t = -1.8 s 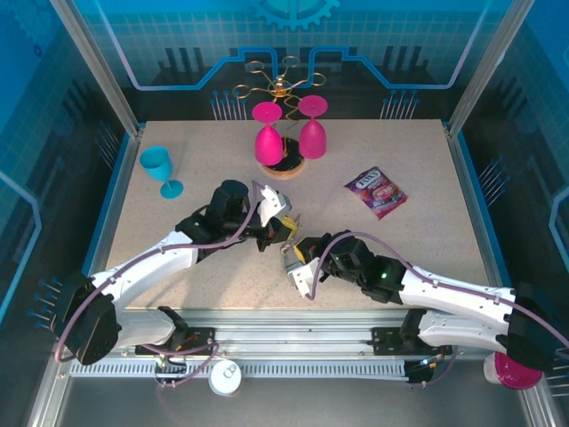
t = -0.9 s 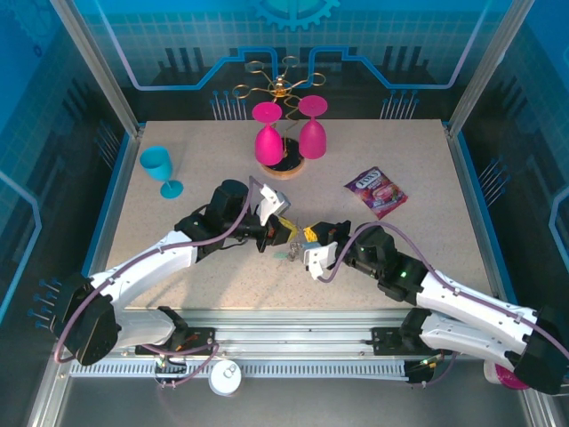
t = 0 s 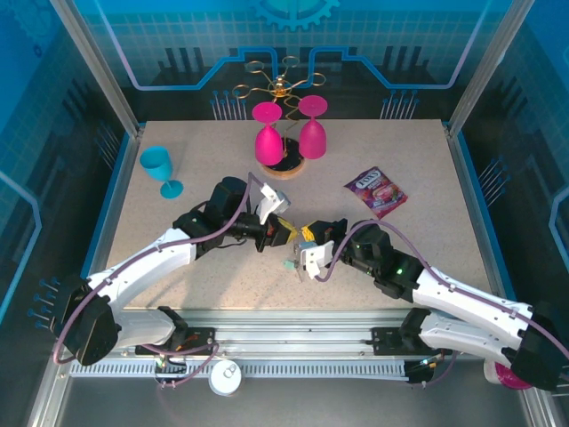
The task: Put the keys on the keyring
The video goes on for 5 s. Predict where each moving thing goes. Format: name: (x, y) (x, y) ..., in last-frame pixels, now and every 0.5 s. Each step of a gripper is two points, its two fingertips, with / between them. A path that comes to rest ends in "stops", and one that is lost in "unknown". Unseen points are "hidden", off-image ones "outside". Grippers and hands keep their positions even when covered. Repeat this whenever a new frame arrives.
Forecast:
metal keyring holder plate: (298, 246) (296, 246) (296, 245) (297, 242) (292, 247) (290, 237) (297, 247) (295, 246) (294, 243) (295, 240) (295, 237)
key with green tag: (293, 268) (294, 270) (291, 266) (299, 264) (291, 273) (291, 257) (301, 277) (295, 272) (295, 264) (297, 259) (298, 255)

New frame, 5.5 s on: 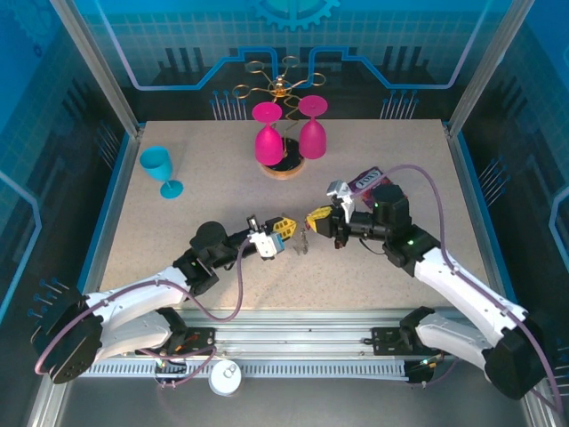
key with green tag: (299, 251) (295, 262) (292, 255) (304, 264) (296, 265) (288, 266) (300, 258) (293, 260) stops
key with red tag: (307, 225) (304, 236) (301, 235) stops
robot's right gripper: (309, 218)/(309, 218) (306, 230)/(306, 230) (303, 228)/(304, 228) (302, 225)/(302, 224) (305, 223)/(305, 223) (303, 228)/(303, 227) (302, 227)/(302, 227) (298, 224)/(299, 223) (294, 221)/(295, 221) (298, 223)/(299, 222) (309, 221)/(315, 209)

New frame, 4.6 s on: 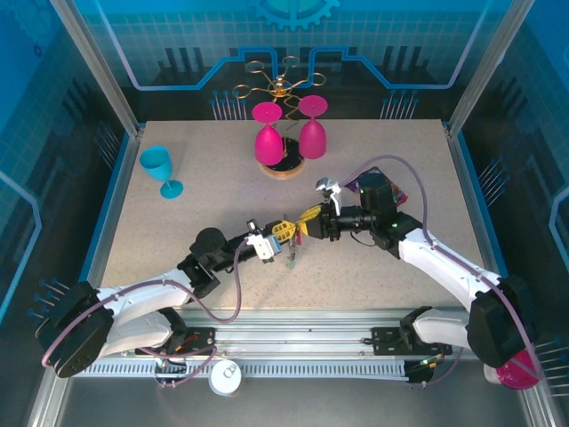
metal keyring holder plate: (291, 238) (293, 238) (295, 240) (293, 238) (294, 241) (294, 240) (292, 238) (293, 244) (294, 250) (294, 244) (295, 240)
key with green tag: (291, 263) (293, 261) (298, 266) (292, 264) (296, 266) (295, 266) (292, 262) (296, 268) (295, 276) (294, 272) (294, 267)
robot's right gripper: (299, 224)/(301, 220) (312, 222)/(318, 209) (308, 227)/(311, 214) (305, 225)/(308, 214) (307, 228)/(309, 214) (298, 229)/(299, 220) (297, 225)/(297, 224) (294, 231)/(294, 231) (298, 236)/(299, 220) (304, 235)/(306, 225) (304, 228)/(304, 227)

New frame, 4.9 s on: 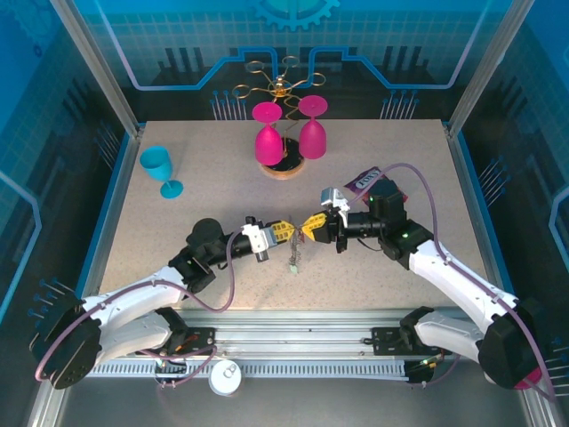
key with green tag: (293, 269) (294, 262) (291, 266) (290, 268) (300, 259) (298, 270) (286, 270) (300, 268) (298, 268) stops
robot's right gripper: (304, 228)/(304, 228) (301, 229)/(302, 220) (307, 233)/(308, 220) (300, 230)/(300, 229) (297, 228)/(297, 228) (302, 238)/(302, 223) (299, 233)/(299, 228) (298, 232)/(298, 232) (306, 233)/(308, 216) (305, 235)/(307, 221) (301, 237)/(302, 228)

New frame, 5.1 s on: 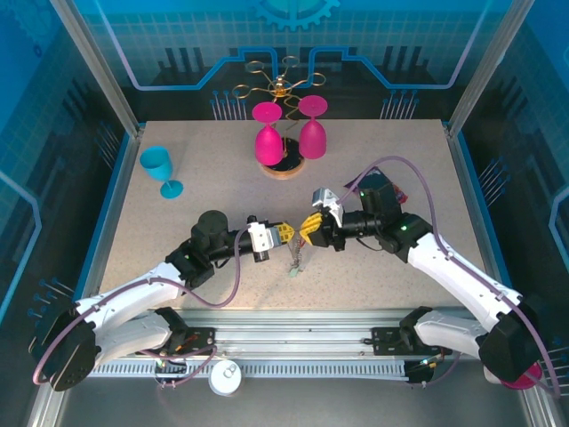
key with green tag: (294, 271) (295, 268) (297, 265) (291, 276) (305, 269) (294, 268) (290, 271) (285, 274) (280, 276) (277, 270) (282, 269)
robot's right gripper: (301, 234)/(302, 229) (300, 224)/(300, 224) (306, 221)/(312, 212) (305, 243)/(305, 228) (299, 238)/(299, 233) (298, 233)/(298, 232) (296, 239)/(296, 238) (304, 241)/(305, 231) (300, 236)/(300, 235) (294, 235)/(294, 234) (295, 233)/(295, 233)

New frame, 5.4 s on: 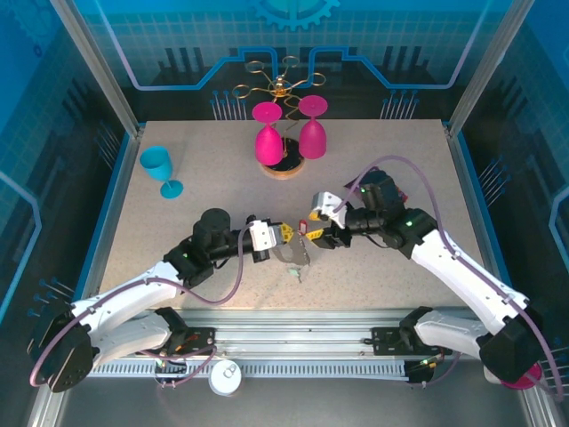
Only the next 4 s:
metal keyring holder plate: (290, 246) (293, 245) (293, 244) (296, 242) (299, 240) (301, 238) (299, 239) (298, 239) (298, 247)
key with green tag: (296, 273) (301, 269) (301, 269) (306, 265) (312, 262) (315, 260) (312, 265) stops
robot's right gripper: (307, 236)/(310, 219) (305, 237)/(306, 222) (302, 228)/(302, 224) (300, 220)/(300, 219) (301, 224)/(303, 217) (309, 229)/(310, 213) (301, 232)/(300, 221) (298, 228)/(298, 228) (296, 233)/(296, 232)

